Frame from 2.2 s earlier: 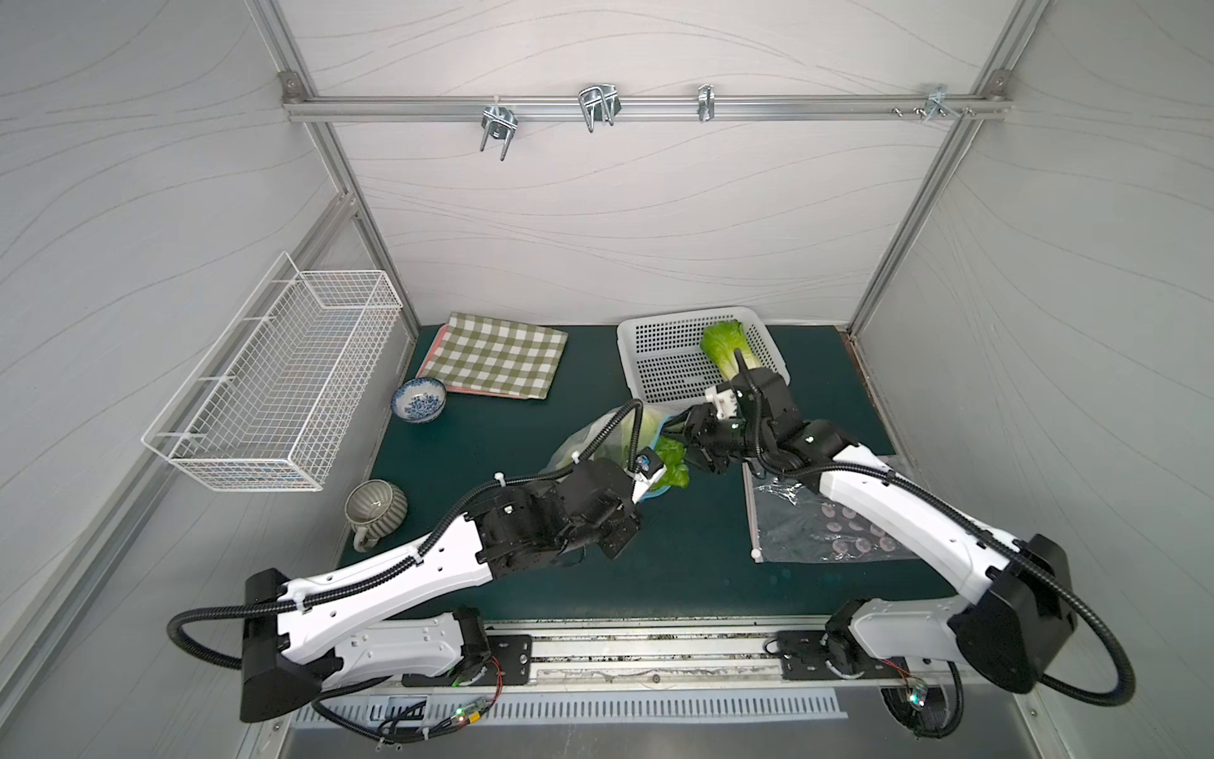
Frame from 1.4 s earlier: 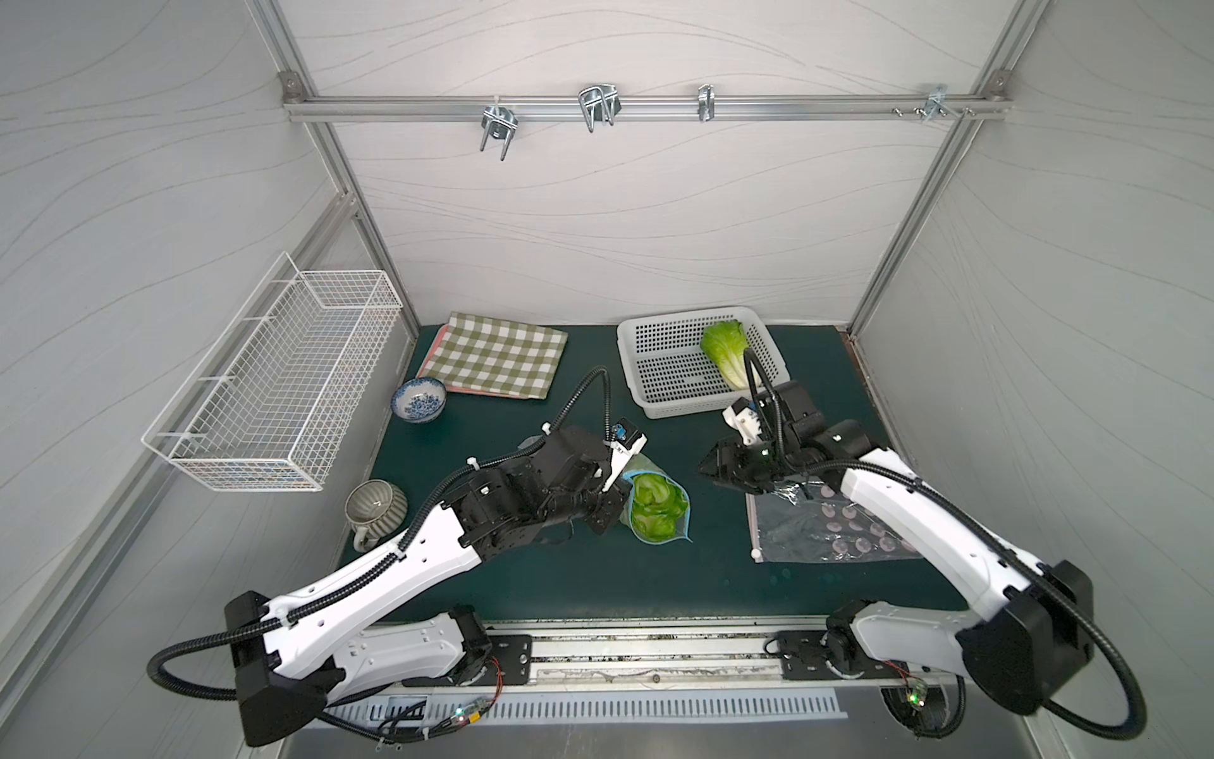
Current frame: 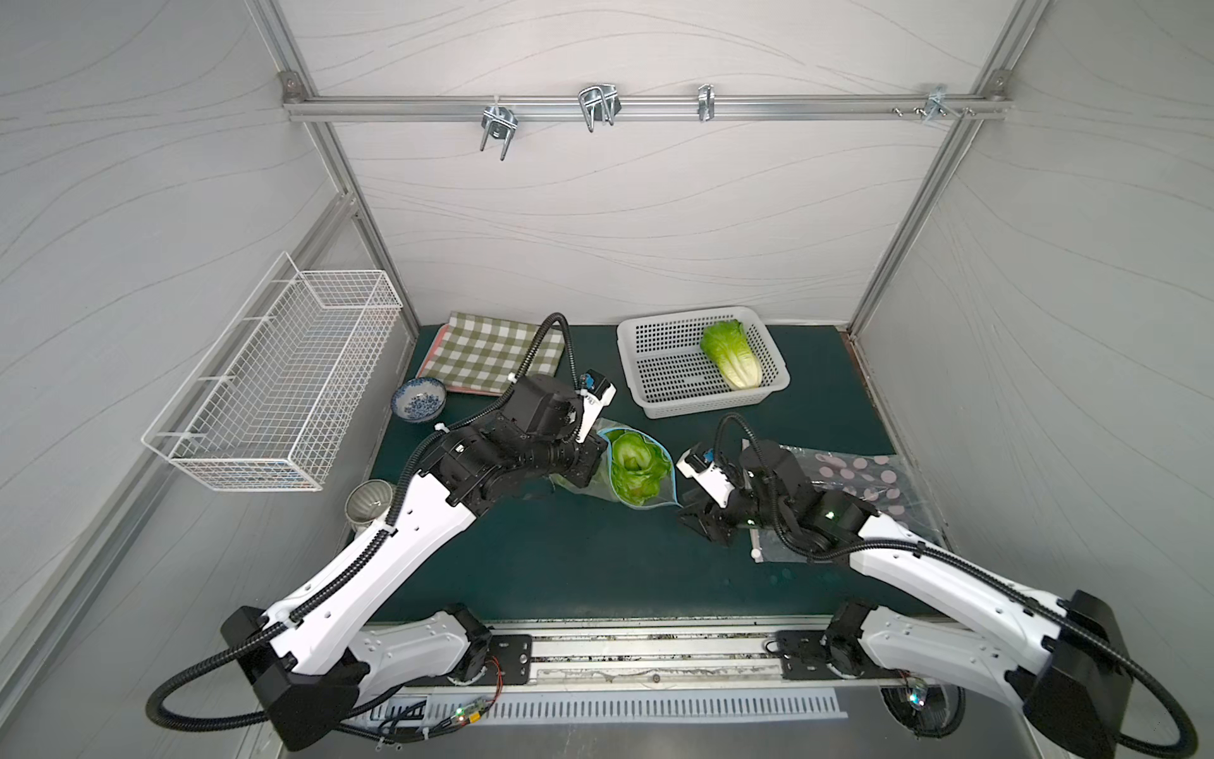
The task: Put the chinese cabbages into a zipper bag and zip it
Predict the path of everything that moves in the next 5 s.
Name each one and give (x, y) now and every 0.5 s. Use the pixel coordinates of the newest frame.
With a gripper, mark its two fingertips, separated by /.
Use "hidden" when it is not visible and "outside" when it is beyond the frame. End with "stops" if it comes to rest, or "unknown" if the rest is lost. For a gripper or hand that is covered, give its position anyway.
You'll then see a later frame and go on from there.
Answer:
clear zipper bag with blue seal: (616, 467) (613, 460) (634, 461) (658, 463) (643, 446) (644, 453) (650, 452) (662, 447) (670, 450) (660, 452) (630, 452)
chinese cabbage: (634, 457) (634, 449) (648, 450) (664, 452) (654, 435) (656, 439) (661, 440) (676, 434) (682, 426) (671, 421) (647, 420)
chinese cabbage: (626, 482) (619, 474) (636, 483) (656, 495) (632, 474) (634, 483) (636, 484) (641, 482) (654, 482) (650, 481) (611, 483)
robot's left gripper: (601, 441)/(605, 443) (597, 438)/(600, 440) (588, 432)/(591, 434) (590, 444)/(593, 446) (584, 417)/(587, 419) (586, 428)/(590, 430) (556, 417)/(574, 425) (568, 408)/(584, 415) (603, 421)/(620, 434) (582, 416)/(597, 421) (551, 418)/(566, 420)
robot's right gripper: (674, 516)/(684, 499) (667, 491)/(667, 490) (693, 412)/(693, 412) (697, 431)/(697, 431) (700, 426)/(700, 426) (697, 437)/(697, 437) (700, 429)/(700, 429) (697, 428)/(697, 428) (688, 399)/(688, 399) (633, 401)/(633, 401) (642, 404)/(642, 404)

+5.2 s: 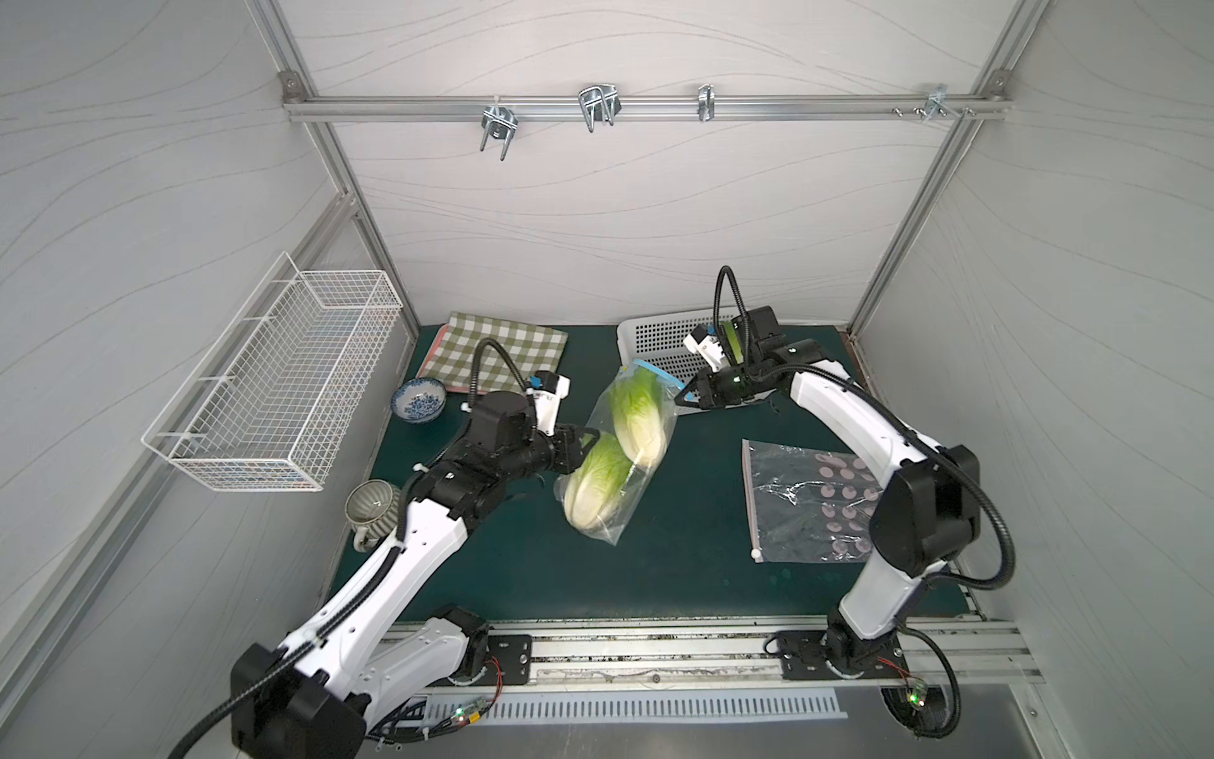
clear zipper bag with blue seal: (620, 452) (630, 459) (639, 461) (639, 461) (638, 457) (632, 426) (619, 440) (610, 451) (595, 447) (604, 467) (607, 471)
chinese cabbage: (639, 419) (654, 431) (656, 431) (656, 431) (656, 428) (652, 408) (645, 424) (637, 434) (625, 428) (638, 450) (641, 454)
chinese cabbage: (598, 484) (607, 491) (619, 493) (620, 493) (619, 490) (613, 461) (594, 473) (584, 477) (564, 469) (572, 485) (575, 490)
robot's left gripper: (584, 430)/(598, 433) (618, 430)/(633, 434) (600, 384)/(617, 380) (606, 383)/(618, 376) (622, 379)/(627, 377) (610, 364)/(610, 364) (604, 366)/(604, 366) (602, 398)/(602, 398) (607, 403)/(607, 403) (613, 416)/(614, 416) (615, 418)/(615, 418)
robot's right gripper: (675, 402)/(675, 402) (703, 418)/(703, 418) (709, 415)/(709, 415) (708, 414)/(708, 414) (707, 414)/(707, 414) (706, 408)/(706, 408) (704, 419)/(705, 418) (711, 425)/(720, 419) (673, 419)/(683, 409) (620, 414)/(625, 398) (615, 416)/(617, 410)

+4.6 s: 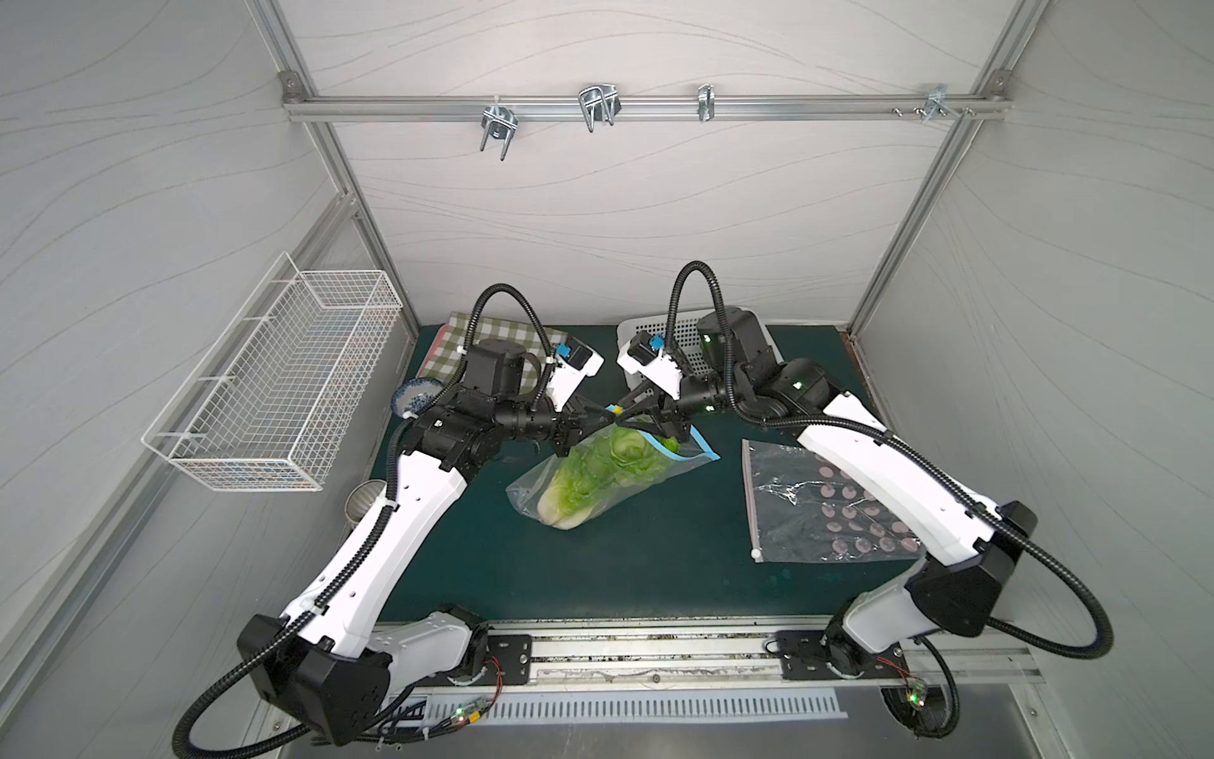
clear zipper bag with blue seal: (607, 472) (607, 471) (611, 469) (619, 463) (620, 459) (617, 458) (607, 458) (582, 455) (604, 452) (648, 437) (666, 434)
chinese cabbage: (641, 455) (641, 454) (643, 454) (644, 452) (645, 446) (642, 447) (631, 454) (602, 458) (619, 456) (659, 441) (678, 440)
chinese cabbage: (575, 490) (575, 490) (577, 490) (590, 491) (598, 488) (596, 486) (581, 482) (543, 471) (574, 479) (638, 462) (663, 458)
robot's left gripper: (614, 416)/(614, 417) (615, 417)/(615, 417) (611, 411)/(611, 412) (592, 402)/(592, 402) (580, 396)/(581, 396) (579, 397)/(580, 397) (578, 393)/(578, 393) (586, 405)/(586, 405) (569, 394)/(584, 401) (596, 382)/(615, 400) (606, 388)/(623, 409)
robot's right gripper: (617, 419)/(621, 405) (616, 415)/(616, 411) (626, 416)/(627, 413) (648, 419)/(650, 416) (675, 418)/(676, 416) (680, 420)/(682, 418) (667, 436)/(668, 434) (632, 461)/(634, 459) (642, 446)/(643, 445) (660, 402)/(662, 400) (654, 434)/(655, 431)

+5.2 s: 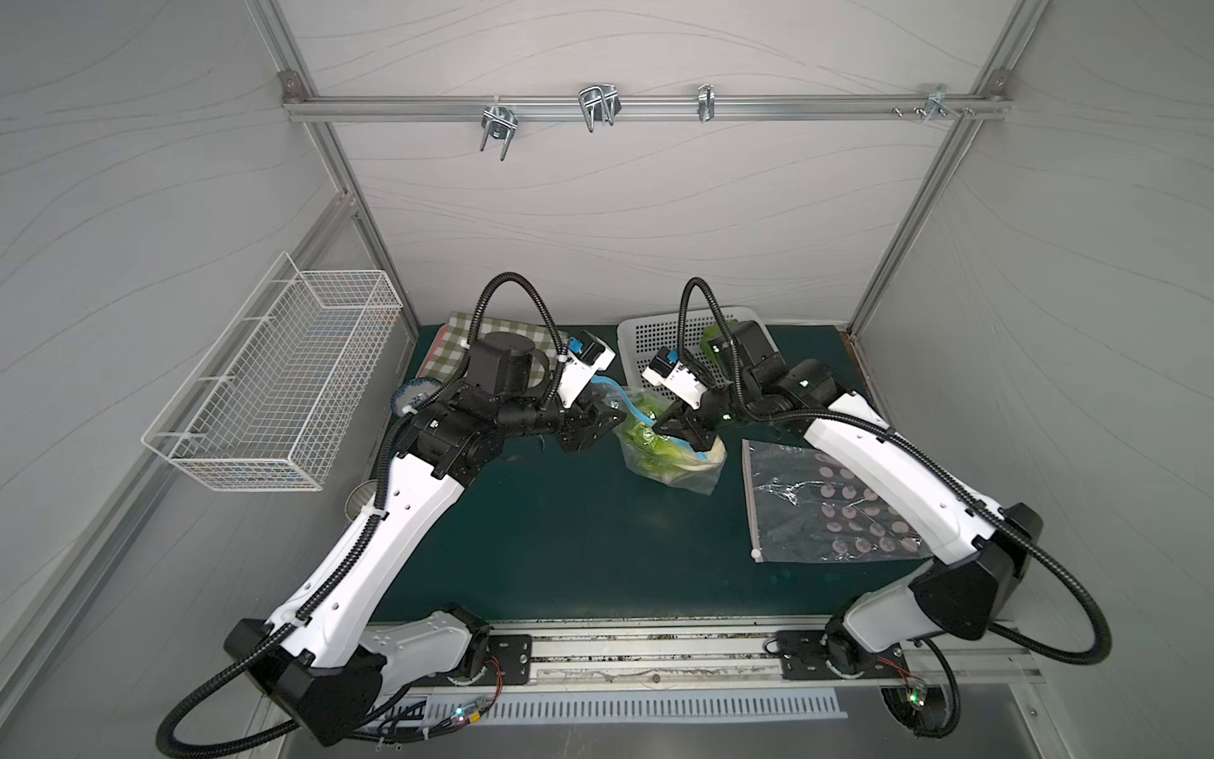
clear zipper bag with blue seal: (666, 436) (647, 471) (635, 488) (637, 486) (637, 483) (633, 482) (629, 480) stops
chinese cabbage: (679, 444) (661, 466) (654, 474) (656, 470) (656, 466) (652, 465) (647, 462) (637, 459) stops
chinese cabbage: (662, 459) (635, 498) (618, 516) (621, 513) (622, 510) (622, 509) (623, 508) (628, 507) (627, 507) (624, 506) (617, 508)
robot's left gripper: (608, 393)/(625, 416) (627, 406)/(641, 434) (641, 418)/(649, 439) (644, 416)/(651, 440) (637, 407)/(644, 427) (633, 410)/(638, 426) (634, 429)/(634, 429) stops

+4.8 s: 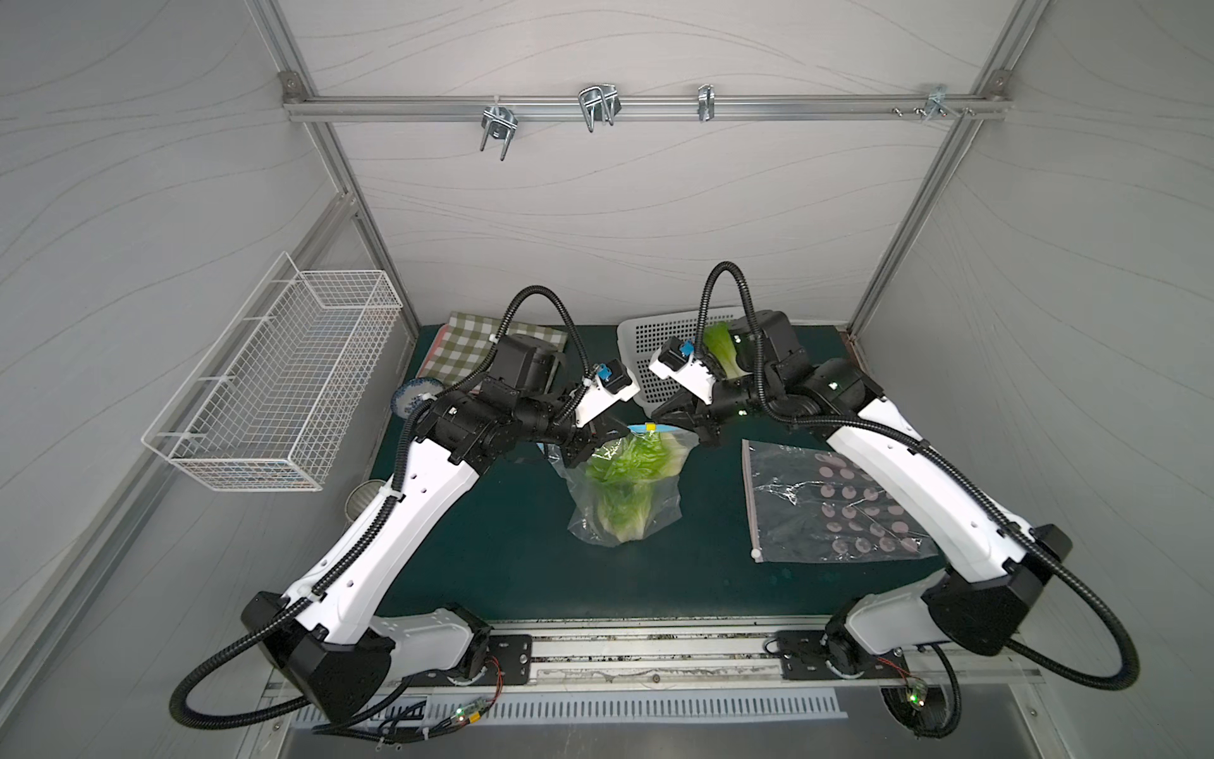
robot's left gripper: (627, 429)/(628, 429) (629, 430)/(629, 430) (632, 432)/(632, 432) (633, 432)/(633, 432) (629, 428)/(629, 428) (626, 425)/(626, 425) (625, 433)/(625, 434) (603, 424)/(603, 424) (604, 424)/(604, 425) (602, 423)/(602, 423) (617, 401)/(626, 417)
robot's right gripper: (653, 418)/(653, 418) (660, 427)/(663, 417) (655, 428)/(658, 418) (651, 434)/(652, 427) (655, 431)/(656, 428) (659, 429)/(660, 426) (645, 436)/(646, 431) (688, 424)/(697, 402) (660, 419)/(664, 404) (660, 409)/(660, 408) (655, 406)/(655, 406)

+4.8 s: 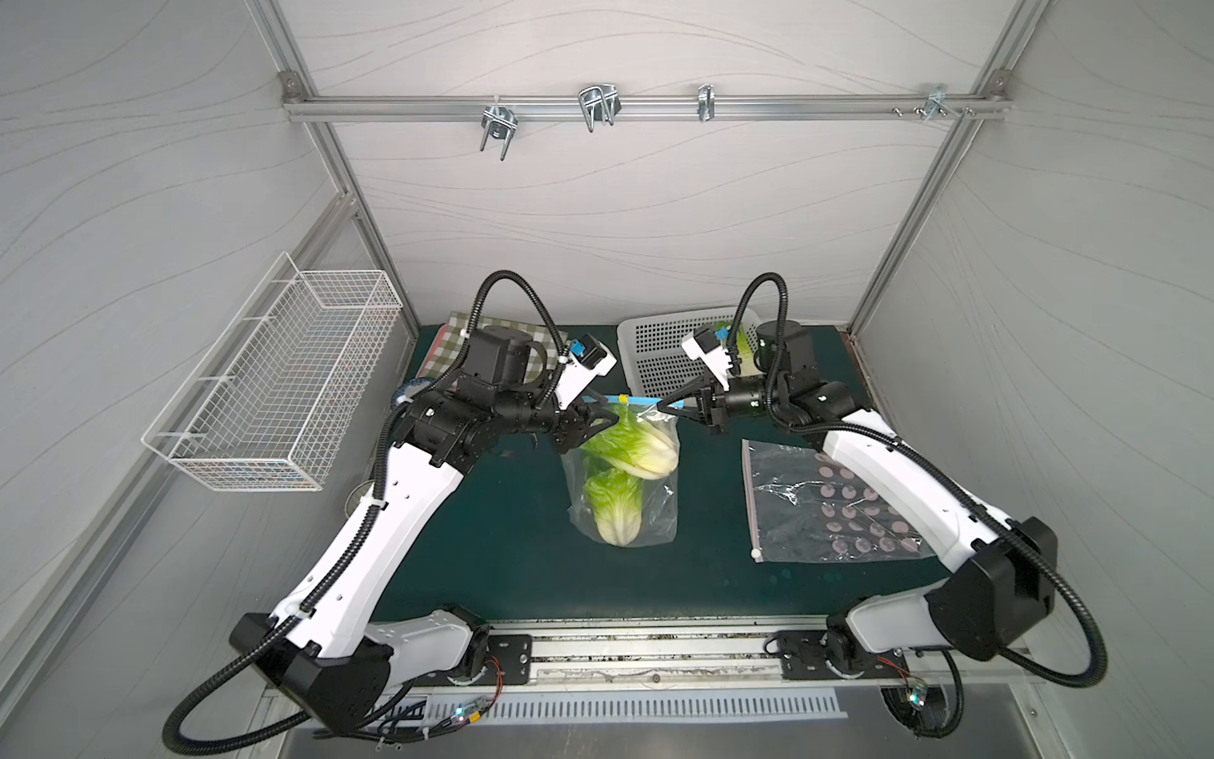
clear zipper bag with blue seal: (624, 467) (635, 462) (650, 468) (646, 475) (639, 476) (637, 474) (634, 470) (640, 469) (649, 465) (641, 464) (611, 467)
chinese cabbage: (615, 505) (628, 496) (648, 499) (650, 508) (648, 510) (650, 506) (648, 501) (650, 499) (659, 495) (645, 491) (598, 490)
robot's left gripper: (608, 402)/(617, 419) (621, 394)/(631, 413) (634, 383)/(643, 404) (637, 389)/(642, 409) (624, 414)/(626, 420) (626, 410)/(628, 417) (618, 421)/(618, 424) (605, 422)/(611, 432) (589, 438)/(595, 448) (601, 430)/(602, 431) (603, 433)/(604, 433)
robot's right gripper: (657, 406)/(657, 406) (655, 407)/(655, 406) (660, 403)/(660, 402) (659, 416)/(659, 415) (662, 408)/(662, 407) (660, 405)/(660, 404) (663, 404)/(663, 404) (664, 399)/(664, 399) (667, 396)/(667, 396) (667, 393)/(667, 393) (672, 405)/(679, 392)

